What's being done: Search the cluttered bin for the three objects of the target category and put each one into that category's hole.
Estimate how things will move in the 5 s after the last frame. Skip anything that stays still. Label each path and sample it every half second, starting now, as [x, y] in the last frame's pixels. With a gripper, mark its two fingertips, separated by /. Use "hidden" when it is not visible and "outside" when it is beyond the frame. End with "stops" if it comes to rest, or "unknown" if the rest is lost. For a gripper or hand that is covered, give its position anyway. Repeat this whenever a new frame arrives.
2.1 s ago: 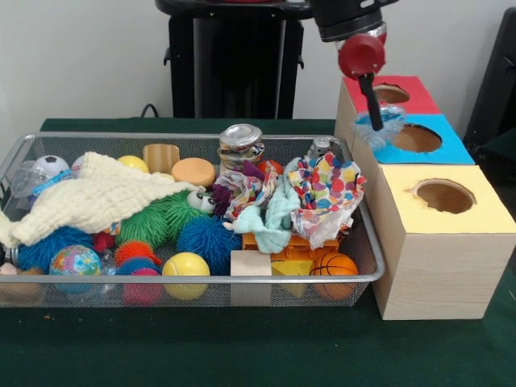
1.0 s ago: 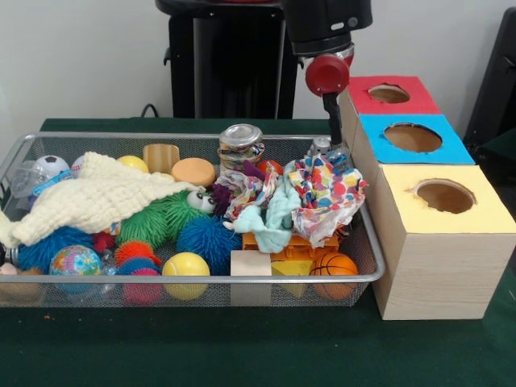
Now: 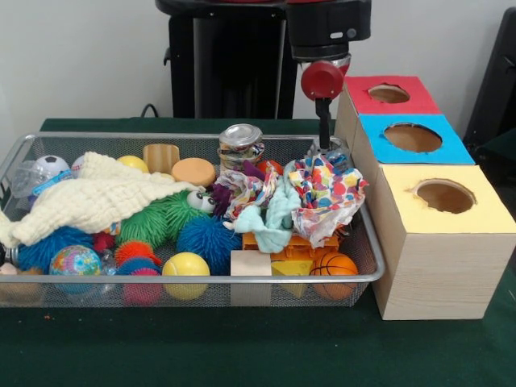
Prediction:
gripper: [323, 144]/[323, 136] [313, 150]/[314, 141] [297, 147]/[298, 138] [292, 143]/[293, 135] [293, 145]/[293, 137] [305, 149]/[304, 141] [314, 159]/[313, 151] [325, 163]/[323, 157] [333, 164]/[329, 157] [321, 164]/[317, 157] [320, 164]/[315, 157]

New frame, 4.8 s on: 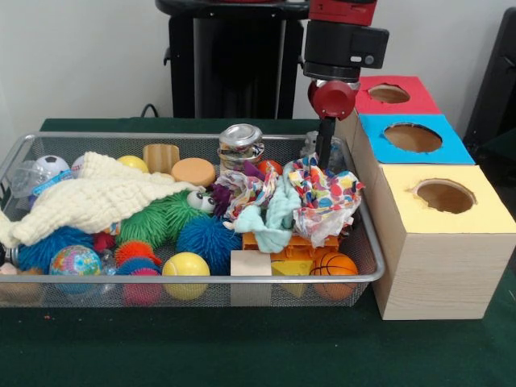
gripper: [320, 164]/[315, 157] [318, 162]/[317, 160] [317, 161]/[317, 161] [306, 163]/[306, 163] [295, 162]/[295, 162] [281, 152]/[281, 152] [276, 127]/[276, 127] [296, 107]/[296, 107] [301, 95]/[301, 95] [314, 89]/[314, 89] [318, 99]/[318, 99]

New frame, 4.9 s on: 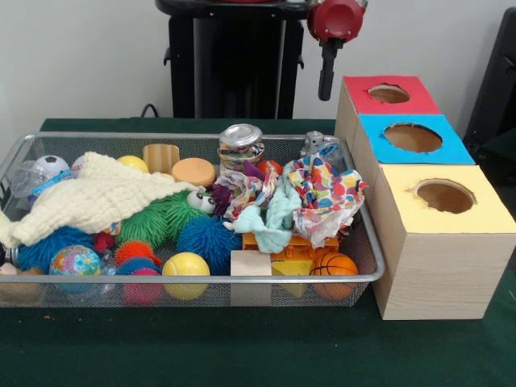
gripper: [320, 97]/[320, 97] [312, 106]/[312, 106] [307, 114]/[303, 110] [306, 113]/[303, 109] [313, 109]/[310, 106] [316, 111]/[313, 108] [316, 119]/[312, 115] [318, 128]/[313, 123] [312, 134]/[308, 129] [308, 139]/[303, 134] [315, 145]/[309, 141]

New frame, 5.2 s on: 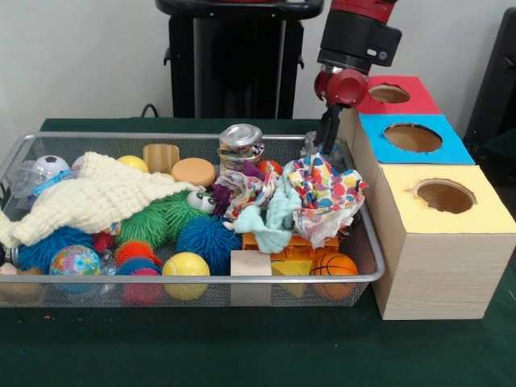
crushed clear plastic bottle: [328, 160] [330, 160] [330, 160] [330, 160] [330, 161] [330, 161] [328, 162] [327, 162] [319, 156] [307, 143] [302, 123]
gripper: [322, 150]/[315, 145] [329, 157]/[322, 151] [327, 161]/[320, 153] [328, 161]/[320, 153] [328, 162]/[320, 153] [326, 161]/[320, 154] [322, 159]/[319, 156] [322, 159]/[319, 156] [313, 151]/[310, 148] [303, 135]/[300, 132] [295, 110]/[292, 107]

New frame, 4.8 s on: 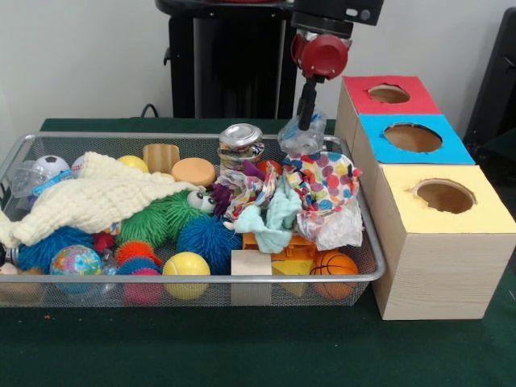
crushed clear plastic bottle: [302, 135] [302, 110] [306, 89] [316, 76] [325, 83] [339, 101] [350, 103] [368, 97] [402, 100] [424, 108] [432, 115]
gripper: [299, 124]/[296, 121] [296, 97]/[292, 94] [306, 76]/[301, 73] [310, 59]/[305, 57] [321, 65]/[316, 64] [335, 91]/[330, 88] [343, 91]/[337, 89] [361, 82]/[355, 80] [397, 86]/[391, 85] [417, 96]/[410, 94] [425, 105]/[419, 103]

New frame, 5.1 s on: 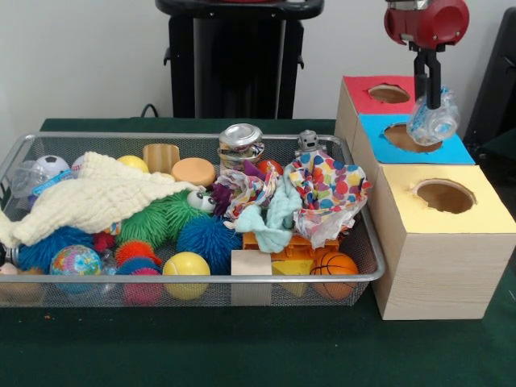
crushed clear plastic bottle: [433, 117] [414, 125] [413, 125] [412, 125] [412, 125] [410, 125] [408, 125] [408, 125] [409, 123] [408, 121] [419, 123]
gripper: [425, 105]/[418, 103] [407, 113]/[401, 110] [405, 113]/[400, 110] [406, 114]/[400, 111] [407, 114]/[400, 111] [406, 114]/[399, 111] [403, 115]/[397, 112] [403, 114]/[396, 111] [406, 111]/[400, 108] [400, 110]/[393, 107] [414, 114]/[408, 111]

